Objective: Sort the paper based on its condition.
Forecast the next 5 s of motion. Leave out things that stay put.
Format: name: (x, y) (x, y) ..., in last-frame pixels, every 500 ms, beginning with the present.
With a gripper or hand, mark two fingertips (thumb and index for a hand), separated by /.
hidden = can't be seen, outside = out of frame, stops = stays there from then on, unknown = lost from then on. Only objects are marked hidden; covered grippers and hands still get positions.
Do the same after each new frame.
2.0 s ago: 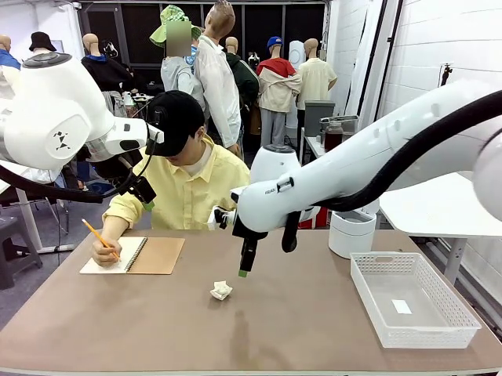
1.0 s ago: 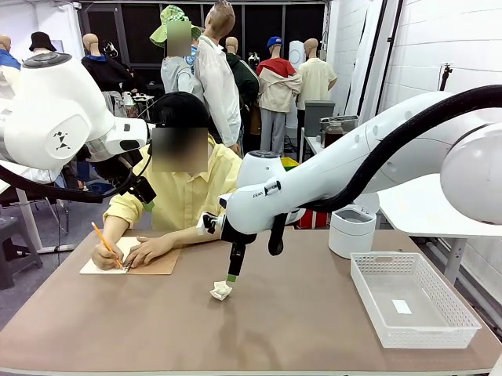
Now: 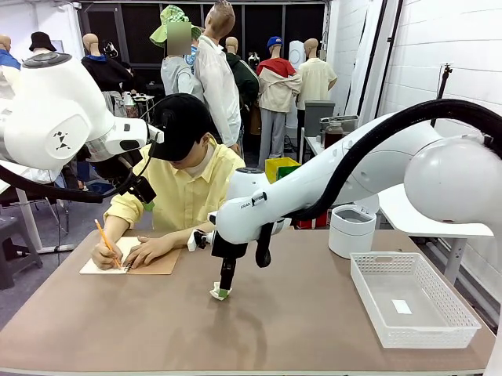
crumpled white paper ball: (221, 291) (221, 291) (221, 290) (220, 289) (220, 288) (231, 269) (273, 235) (297, 219) (303, 217) (322, 206) (342, 196)
orange pencil: (108, 244) (107, 244) (105, 244) (105, 244) (102, 245) (99, 245) stops
hand on the left: (117, 256)/(119, 264) (115, 255)/(117, 263) (114, 255)/(116, 262) (113, 255)/(115, 263) (110, 256)/(112, 263) (109, 256)/(110, 263) (108, 255)/(109, 263) stops
robot's right gripper: (226, 276)/(222, 296) (225, 279)/(222, 298) (225, 282)/(222, 301) (224, 286)/(221, 298) (223, 289)/(221, 295) (229, 277)/(227, 281) (279, 233)/(277, 236) (305, 220)/(302, 223) (306, 219)/(303, 222) (332, 204)/(328, 208) (349, 196)/(345, 199)

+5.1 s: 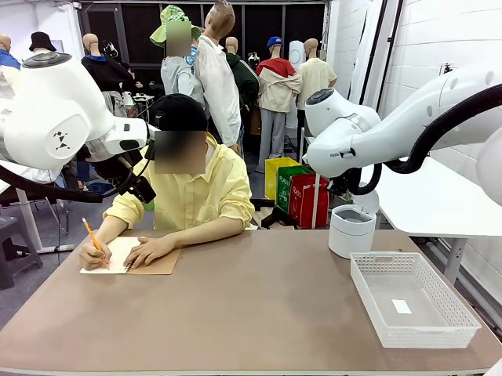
crumpled white paper ball: (346, 194) (352, 202) (355, 208) (354, 210) (353, 212) hidden hidden hidden hidden hidden hidden
orange pencil: (96, 244) (96, 243) (96, 243) (95, 242) (86, 241) (88, 243) (87, 243) stops
hand on the left: (104, 255)/(106, 263) (104, 255)/(105, 263) (104, 255)/(104, 263) (103, 255)/(103, 263) (96, 255)/(95, 261) (97, 256)/(96, 263) (97, 256)/(97, 263) (96, 256)/(95, 263) stops
robot's right gripper: (352, 195)/(348, 199) (359, 202)/(355, 205) (360, 208)/(356, 211) (359, 209)/(355, 212) (361, 209)/(355, 213) (363, 203)/(348, 216) (360, 191)/(341, 208) (360, 191)/(341, 208) (360, 191)/(341, 208) (360, 191)/(341, 208) (339, 184)/(320, 199)

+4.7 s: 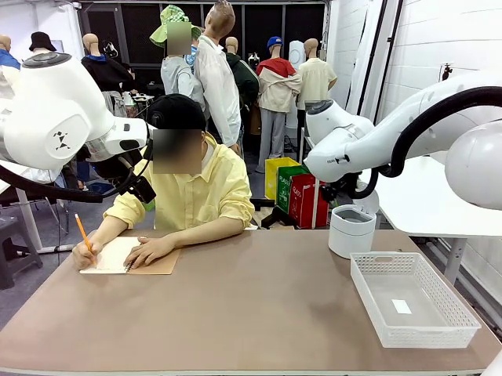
orange pencil: (85, 240) (83, 242) (82, 242) (81, 242) (80, 241) (80, 241) (79, 241) (106, 239) (142, 238) (199, 255) (199, 255)
hand on the left: (94, 255)/(93, 262) (92, 256)/(90, 263) (91, 256)/(89, 263) (90, 256)/(88, 263) (88, 255)/(86, 263) (87, 255)/(85, 263) (85, 255)/(82, 263) (104, 245)/(99, 252) (130, 236)/(122, 240) (129, 258)/(119, 272) (100, 244)/(110, 259)
hand on the right: (138, 239)/(124, 264) (138, 239)/(124, 264) (138, 239)/(124, 264) (138, 239)/(124, 264) (138, 239)/(124, 264) (138, 239)/(124, 264) (138, 239)/(124, 264) (141, 233)/(128, 254) (144, 234)/(144, 240) (198, 243)/(195, 252) (173, 234)/(160, 242)
robot's right gripper: (357, 190)/(338, 206) (329, 184)/(309, 199) (314, 192)/(293, 205) (315, 195)/(295, 207) (312, 191)/(291, 203) (304, 189)/(285, 200) stops

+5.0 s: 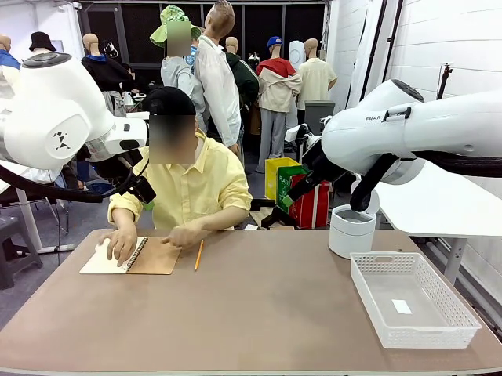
flat white notebook sheet: (113, 254) (123, 245) (134, 237) (149, 223) (167, 210) (179, 210) (188, 213) (195, 214) (200, 212) (205, 211) (230, 221)
hand on the left: (100, 244)/(110, 259) (121, 236)/(126, 250) (142, 229)/(141, 240) (163, 214)/(164, 224) (172, 194)/(179, 201) (176, 194)/(184, 199) (180, 200)/(187, 202) (177, 208)/(181, 211) (168, 218)/(169, 222) (160, 228)/(156, 234) (156, 232)/(151, 239)
hand on the right: (173, 234)/(160, 242) (166, 238)/(153, 251) (160, 242)/(146, 261) (159, 243)/(144, 262) (159, 243)/(144, 262) (177, 235)/(166, 250) (200, 226)/(193, 235) (212, 220)/(207, 227) (217, 217)/(211, 223) (221, 215)/(215, 220) (239, 223)/(232, 230)

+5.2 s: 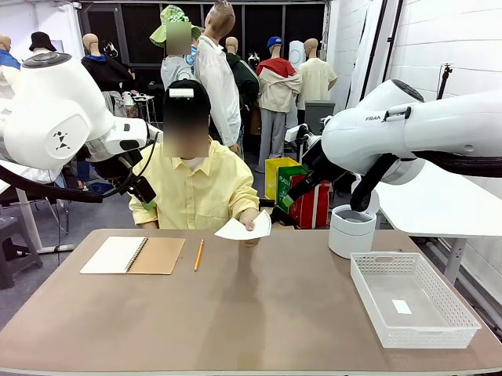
flat white notebook sheet: (245, 228) (251, 237) (256, 240) (258, 241) (261, 241) (263, 240) (264, 239) (265, 239) (266, 238) (267, 239) (270, 240)
hand on the right: (250, 230)/(242, 238) (254, 238)/(247, 247) (256, 240)/(249, 249) (257, 241)/(251, 250) (259, 241)/(253, 250) (260, 241)/(254, 250) stops
robot's right gripper: (304, 191)/(286, 203) (305, 194)/(286, 204) (319, 224)/(294, 221) (313, 232)/(288, 222) (313, 232)/(289, 222) (304, 247)/(282, 231) (301, 247)/(281, 230) (296, 248)/(277, 229) (289, 248)/(273, 231) (280, 244)/(274, 238) (278, 241)/(278, 240)

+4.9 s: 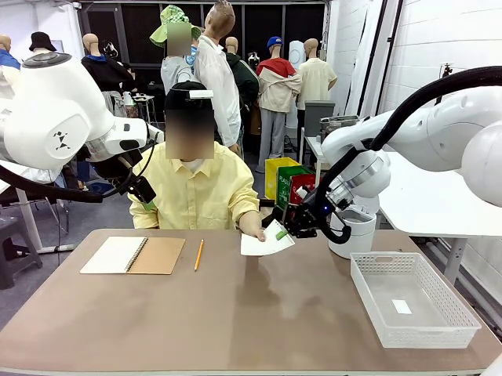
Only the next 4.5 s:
orange pencil: (199, 255) (199, 255) (199, 255) (193, 238) (179, 220) (154, 213) (116, 224) (104, 238) (106, 245) (107, 245)
flat white notebook sheet: (267, 240) (280, 240) (325, 242) (356, 249) (375, 261) (387, 275) (394, 287) (395, 292) (397, 295) (396, 302)
hand on the left: outside outside outside (157, 232)/(153, 238) (162, 218)/(162, 226) (152, 214)/(155, 223) (119, 232)/(123, 241) (116, 251)/(120, 258) (118, 256)/(121, 264) (118, 257)/(121, 265)
hand on the right: (262, 240)/(257, 250) (259, 236)/(258, 251) (216, 259)/(201, 251) (197, 236)/(192, 240) (183, 216)/(179, 223) (166, 213)/(160, 222) (144, 233)/(131, 249) (136, 239)/(125, 261) stops
robot's right gripper: (278, 240)/(278, 240) (287, 233)/(287, 233) (329, 228)/(329, 228) (362, 234)/(362, 233) (384, 248)/(384, 248) (400, 269)/(400, 269) (407, 280)/(407, 280) (405, 287)/(403, 286) (418, 292)/(402, 287) (434, 286)/(400, 278)

